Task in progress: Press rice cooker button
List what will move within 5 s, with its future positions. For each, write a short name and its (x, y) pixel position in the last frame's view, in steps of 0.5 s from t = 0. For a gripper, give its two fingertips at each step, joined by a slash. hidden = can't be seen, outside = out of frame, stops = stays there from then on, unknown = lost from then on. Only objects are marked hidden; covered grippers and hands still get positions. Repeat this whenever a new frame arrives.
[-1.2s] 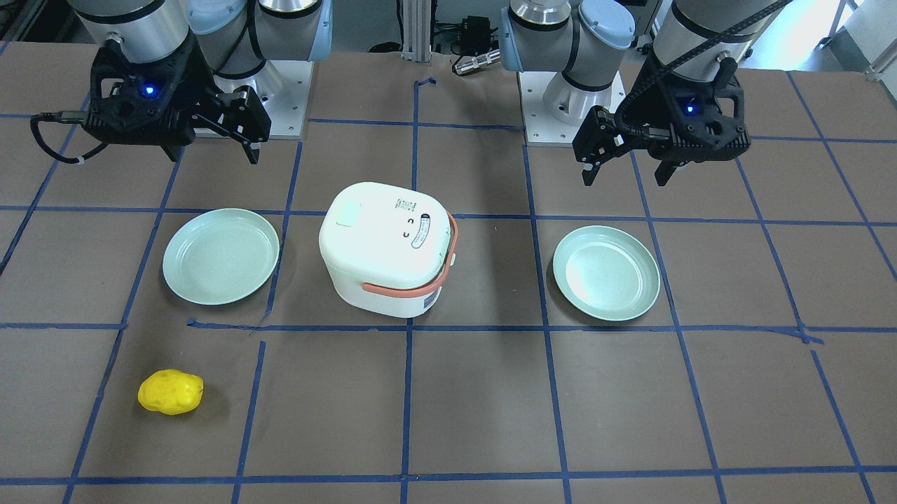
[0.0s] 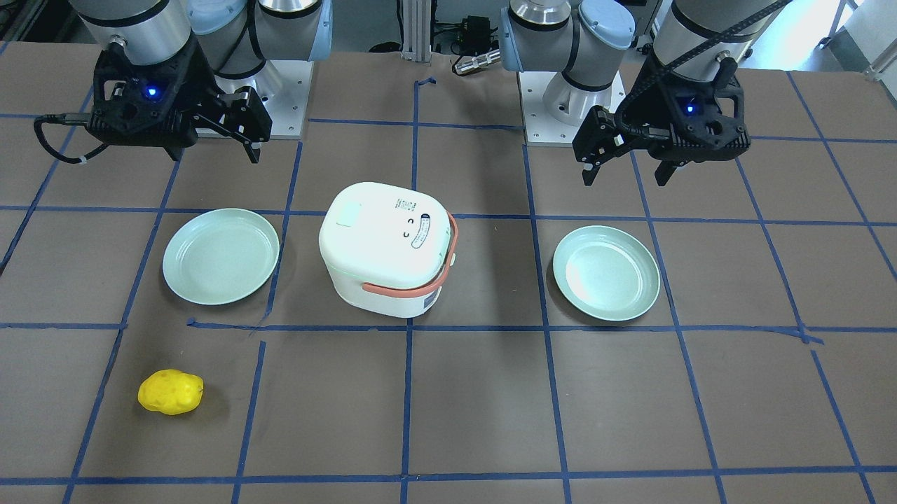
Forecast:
robot's right gripper: (253, 158)/(182, 155) (257, 160)/(192, 158) (272, 169)/(250, 167) (306, 186)/(306, 186) (340, 210)/(340, 210) (345, 213)/(345, 213) (346, 215)/(346, 215) (346, 216)/(346, 216) (344, 216)/(336, 214) (325, 203)/(272, 188) (281, 200)/(210, 184)

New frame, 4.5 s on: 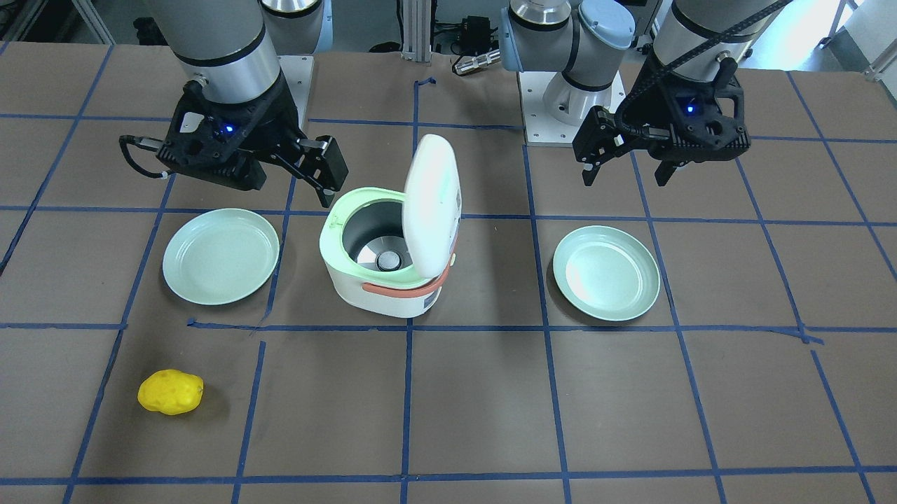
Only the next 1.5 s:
robot's right gripper: (323, 202)/(267, 187) (278, 200)/(207, 184) (245, 191)/(173, 176) (239, 184)/(166, 170)

